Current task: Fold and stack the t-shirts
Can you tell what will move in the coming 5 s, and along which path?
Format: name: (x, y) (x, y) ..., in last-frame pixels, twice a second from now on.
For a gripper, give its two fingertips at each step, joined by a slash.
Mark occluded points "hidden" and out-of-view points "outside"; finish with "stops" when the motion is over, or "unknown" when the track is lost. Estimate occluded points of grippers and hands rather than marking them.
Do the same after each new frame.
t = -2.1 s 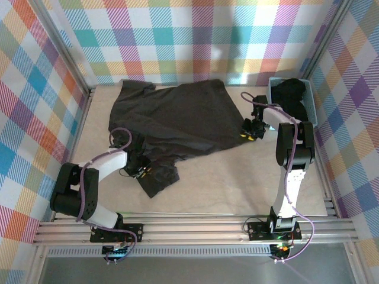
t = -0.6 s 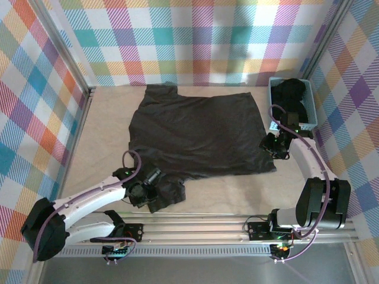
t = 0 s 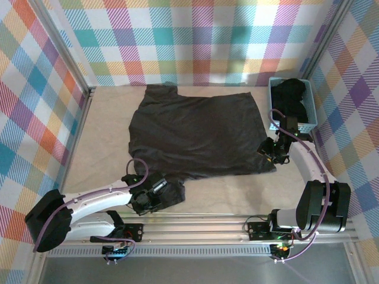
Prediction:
dark gray t-shirt: (195, 138) (195, 138) (194, 139) (194, 139) (194, 139) (194, 139) (195, 136) (196, 133) (198, 129) stops
robot's left gripper: (149, 209)/(152, 208) (163, 206)/(163, 206) (160, 206)/(160, 206) (150, 207)/(150, 207) (151, 206)/(151, 206) (160, 203)/(160, 203) (176, 179)/(176, 179) (160, 154)/(160, 154) (151, 133)/(151, 133) (150, 125)/(151, 124) (150, 124)/(150, 124)
robot's right gripper: (260, 152)/(267, 157) (261, 153)/(268, 158) (266, 159)/(273, 164) (272, 165)/(277, 171) (272, 168)/(276, 172) (273, 171)/(273, 171) (277, 161)/(277, 161) (273, 146)/(273, 146) (267, 132)/(267, 132) (264, 127)/(264, 127) (262, 125)/(262, 125)

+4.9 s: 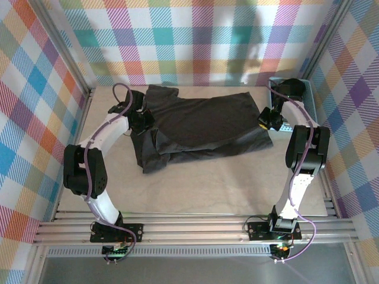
dark gray t-shirt: (197, 127) (195, 126) (194, 125) (194, 125) (194, 125) (192, 126) (190, 129) (187, 137) stops
robot's left gripper: (151, 125)/(151, 125) (150, 121)/(151, 120) (133, 161)/(141, 154) (132, 169)/(136, 160) (140, 166)/(142, 161) (134, 164)/(134, 164) (123, 168)/(123, 168) (118, 175)/(121, 170) (121, 182)/(124, 172) (123, 181)/(123, 173) (124, 177)/(124, 172)
robot's right gripper: (262, 126)/(262, 126) (259, 122)/(262, 124) (259, 129)/(268, 136) (259, 145)/(266, 150) (258, 143)/(266, 149) (263, 148)/(266, 150) (265, 153)/(265, 153) (261, 162)/(264, 165) (258, 154)/(263, 158) (256, 154)/(261, 158) (254, 155)/(259, 158)

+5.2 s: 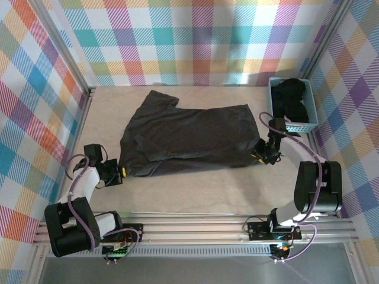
robot's left gripper: (124, 173)/(124, 173) (118, 175)/(118, 175) (117, 171)/(122, 162) (145, 168)/(148, 159) (149, 163)/(150, 161) (157, 140)/(157, 140) (168, 141)/(168, 141) (162, 133)/(162, 133) (160, 133)/(169, 130) (151, 139)/(157, 135) (162, 140)/(165, 139)
robot's right gripper: (254, 155)/(258, 158) (256, 154)/(260, 157) (250, 142)/(258, 148) (230, 140)/(238, 145) (228, 141)/(236, 145) (228, 136)/(236, 140) (228, 136)/(236, 141) (230, 143)/(238, 147) (232, 146)/(239, 150) stops

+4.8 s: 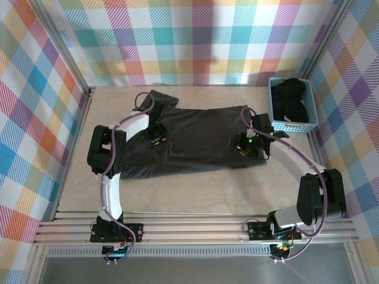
dark gray t-shirt: (187, 138) (187, 138) (187, 138) (187, 138) (187, 138) (187, 138) (187, 138) (187, 138) (187, 138) (188, 141) (188, 153)
robot's left gripper: (159, 142)/(163, 140) (159, 134)/(165, 131) (165, 140)/(170, 139) (168, 140)/(171, 139) (168, 143)/(171, 142) (170, 142)/(170, 142) (174, 139)/(174, 139) (179, 143)/(179, 143) (161, 138)/(172, 136) (144, 160)/(148, 158) (139, 173)/(142, 171)
robot's right gripper: (231, 146)/(238, 150) (235, 144)/(242, 149) (234, 144)/(241, 149) (231, 143)/(238, 147) (231, 143)/(238, 147) (230, 141)/(237, 146) (231, 141)/(237, 146) (231, 141)/(238, 146) (245, 144)/(249, 148) (247, 153)/(251, 156) (246, 176)/(252, 180)

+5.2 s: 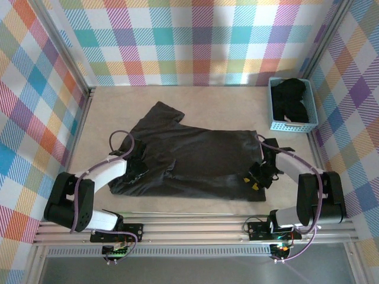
robot's left gripper: (137, 177)/(141, 174) (136, 123)/(144, 118) (148, 103)/(156, 100) (152, 104)/(160, 100) (155, 105)/(160, 103) (158, 106)/(158, 106) (160, 100)/(160, 100) stops
robot's right gripper: (247, 181)/(252, 186) (243, 135)/(251, 141) (237, 119)/(244, 124) (236, 121)/(243, 126) (235, 122)/(242, 127) (240, 123)/(246, 128) (252, 128)/(259, 132) (253, 127)/(257, 130) (252, 128)/(256, 130) (264, 128)/(268, 131) (248, 126)/(254, 129)

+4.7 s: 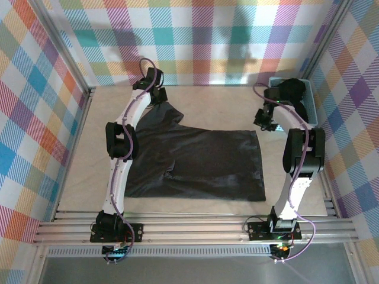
dark gray t-shirt: (187, 160) (187, 160) (187, 160) (187, 160) (187, 161) (187, 169) (187, 173) stops
robot's left gripper: (160, 100)/(160, 100) (159, 100)/(160, 100) (160, 99)/(160, 99) (159, 100)/(159, 100) (148, 105)/(148, 105) (128, 129)/(128, 129) (122, 158)/(122, 158) (129, 171)/(129, 171) (129, 182)/(129, 182) stops
robot's right gripper: (258, 123)/(265, 126) (247, 130)/(254, 133) (248, 128)/(256, 131) (252, 131)/(252, 131) (251, 129)/(251, 129) (253, 143)/(253, 143) (256, 156)/(256, 156) (260, 157)/(260, 157) (259, 160)/(263, 162) (251, 158)/(256, 160) (251, 168)/(256, 170)

